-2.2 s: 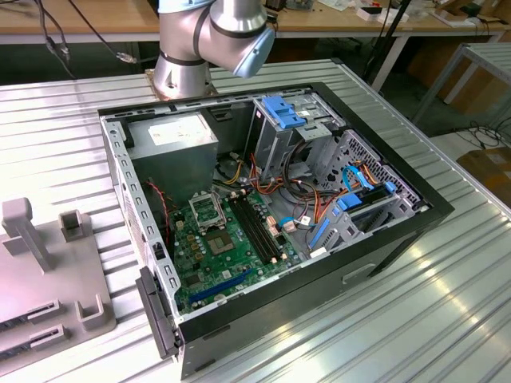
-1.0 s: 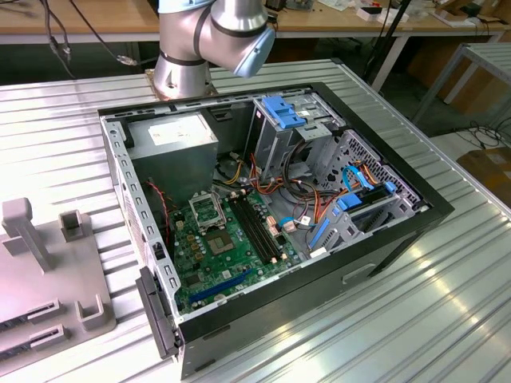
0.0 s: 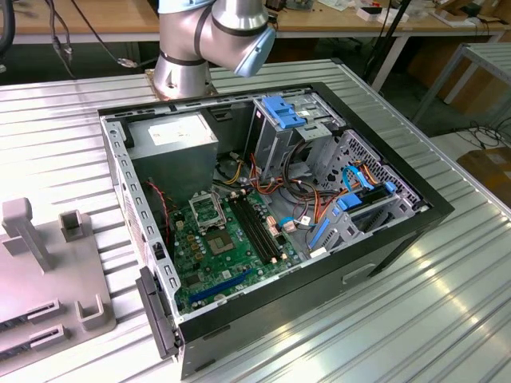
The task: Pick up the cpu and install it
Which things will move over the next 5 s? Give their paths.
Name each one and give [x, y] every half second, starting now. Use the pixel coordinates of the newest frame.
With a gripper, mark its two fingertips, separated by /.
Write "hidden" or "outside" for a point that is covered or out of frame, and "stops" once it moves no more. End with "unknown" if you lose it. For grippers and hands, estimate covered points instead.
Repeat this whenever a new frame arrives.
square silver CPU chip: hidden hidden hidden hidden hidden [0, 178] [5, 177] [11, 175] [17, 173] [23, 172] [34, 170]
gripper: outside outside outside outside [1, 177]/outside [9, 175]/outside [18, 173]/outside [30, 171]/outside [39, 169]/outside [48, 168]/[3, 175] [59, 166]/[15, 173]

